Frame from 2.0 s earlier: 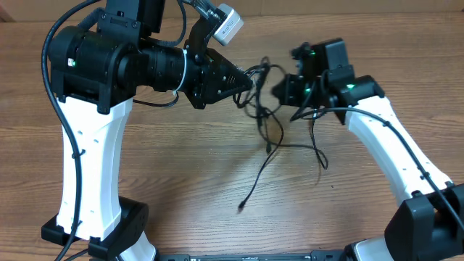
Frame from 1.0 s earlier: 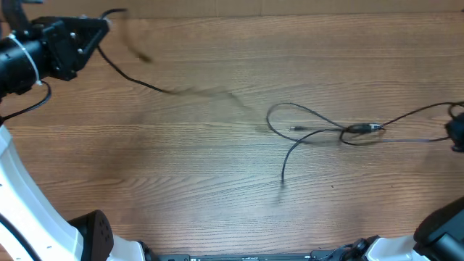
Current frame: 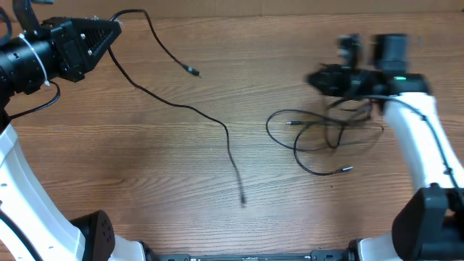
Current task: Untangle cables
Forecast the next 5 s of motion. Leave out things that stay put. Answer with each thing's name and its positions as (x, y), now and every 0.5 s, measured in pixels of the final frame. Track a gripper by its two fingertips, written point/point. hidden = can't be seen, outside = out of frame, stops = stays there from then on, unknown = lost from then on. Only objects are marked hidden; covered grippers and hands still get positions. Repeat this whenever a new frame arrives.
black cable with black plugs: (178, 104) (165, 102) (178, 108) (192, 116) (210, 134) (238, 125) (266, 116) (329, 138) (416, 181) (422, 189) (422, 189)
black cable with silver plug: (330, 139) (286, 134) (263, 136) (245, 137) (242, 133) stops
thin black USB cable: (323, 128) (296, 130) (295, 135) stops
robot's left gripper: (120, 27)/(120, 27) (131, 31)/(131, 31) (147, 34)/(147, 34) (184, 56)/(184, 56) (219, 35)/(219, 35) (191, 6)/(200, 2) (176, 31)/(204, 22) (165, 51)/(197, 44) (171, 52)/(205, 49) (198, 51)/(232, 54) (209, 63)/(242, 62)
robot's right gripper: (302, 79)/(302, 79) (249, 82)/(249, 82) (228, 91)/(250, 85) (222, 98)/(222, 73) (203, 127)/(195, 97) (193, 116)/(193, 116) (216, 85)/(216, 85) (384, 19)/(384, 19) outside outside outside

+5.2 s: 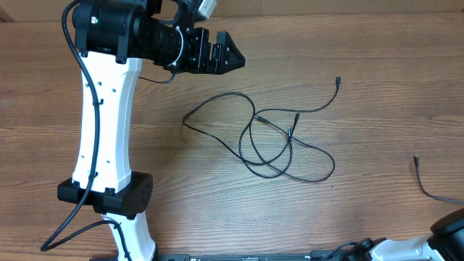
black cable with black plugs: (431, 190) (427, 192) (427, 193) (427, 193) (427, 193) (430, 194) (432, 196) (432, 196) (438, 177) (447, 150) hidden
robot's left gripper: (211, 63)/(244, 61) (216, 63)/(247, 63) (219, 63)/(249, 63) (219, 63)/(249, 63) (219, 63)/(249, 63) (219, 63)/(249, 63) (219, 63)/(249, 63) (219, 63)/(249, 63) (219, 63)/(249, 63) (224, 65)/(254, 66) (253, 79)/(282, 88)
robot's right gripper: outside outside (461, 146)/outside (425, 149)/(438, 181) (462, 140)/outside outside outside outside outside outside outside

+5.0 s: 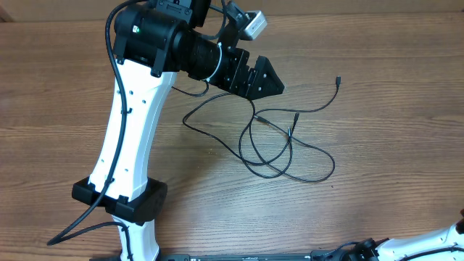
black cable with silver plug: (242, 133) (242, 133) (242, 133) (242, 133) (239, 130) (233, 121) (226, 112) (276, 113) (339, 115) (355, 133) (358, 137)
robot's left gripper: (253, 79)/(282, 88) (234, 70)/(261, 87) (171, 85)/(214, 122) (164, 88)/(211, 125) (161, 91)/(209, 130) (160, 91)/(208, 129) (158, 90)/(206, 126) (163, 92)/(209, 125) (168, 91)/(213, 120) stops
robot's right gripper: outside (403, 76)/(424, 90) (273, 110)/(293, 101) (219, 138)/(237, 114) (216, 141)/(231, 130) (217, 137)/(217, 137) (224, 58)/(224, 58) outside outside outside outside

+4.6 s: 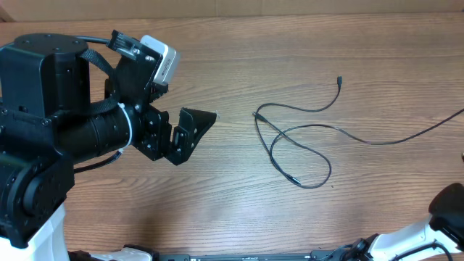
black cable with silver plug: (355, 138) (359, 136) (368, 136) (377, 135) (377, 135) (377, 135) (377, 135) (377, 135) (380, 133) (388, 107) (392, 109)
thin black USB cable: (297, 136) (298, 135) (302, 132) (306, 128) stops
robot's left gripper: (170, 90)/(215, 118) (170, 91)/(215, 119) (173, 92)/(216, 120) (173, 93)/(217, 120) (173, 93)/(217, 120) (173, 93)/(217, 119) (172, 92)/(216, 119) (172, 92)/(216, 119) (172, 92)/(216, 119) (178, 86)/(221, 108) (184, 82)/(225, 102)
robot's right gripper: outside outside outside outside (414, 78)/(440, 101) (344, 96)/(366, 122) (342, 105)/(360, 131) (347, 118)/(366, 143) (351, 123)/(352, 124) (348, 96)/(348, 96) (456, 41)/(457, 42)

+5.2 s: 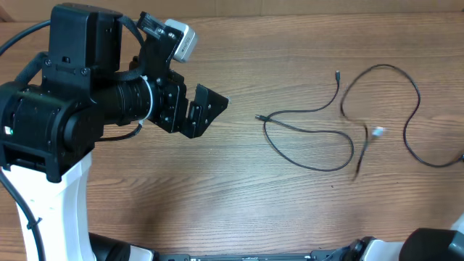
black cable with silver plug: (393, 118) (392, 130) (392, 130) (392, 130) (392, 127) (392, 121) (407, 127) (445, 150) (448, 145) stops
robot's left gripper: (186, 83)/(227, 103) (189, 84)/(229, 105) (192, 85)/(231, 106) (192, 85)/(231, 106) (193, 85)/(232, 106) (193, 85)/(232, 106) (193, 85)/(232, 107) (194, 85)/(232, 107) (198, 87)/(235, 109) (199, 88)/(234, 109) (195, 88)/(232, 111)
robot's right gripper: outside outside (376, 104)/(399, 110) (343, 129)/(362, 136) (346, 138)/(360, 146) (353, 140)/(353, 140) (412, 75)/(412, 75) outside outside outside (344, 79)/(371, 86)

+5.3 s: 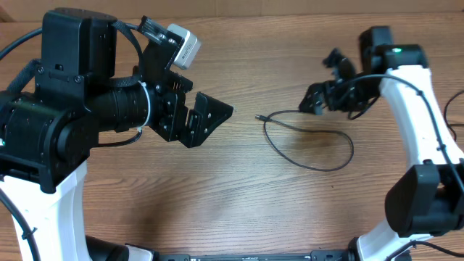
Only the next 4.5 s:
robot's right gripper: (300, 112)/(328, 109) (271, 134)/(292, 130) (265, 147)/(284, 144) (263, 147)/(276, 145) (268, 147)/(268, 147) (253, 104)/(265, 103) (260, 128)/(284, 124) (268, 140)/(269, 140) (266, 119)/(266, 119) (322, 42)/(324, 43)

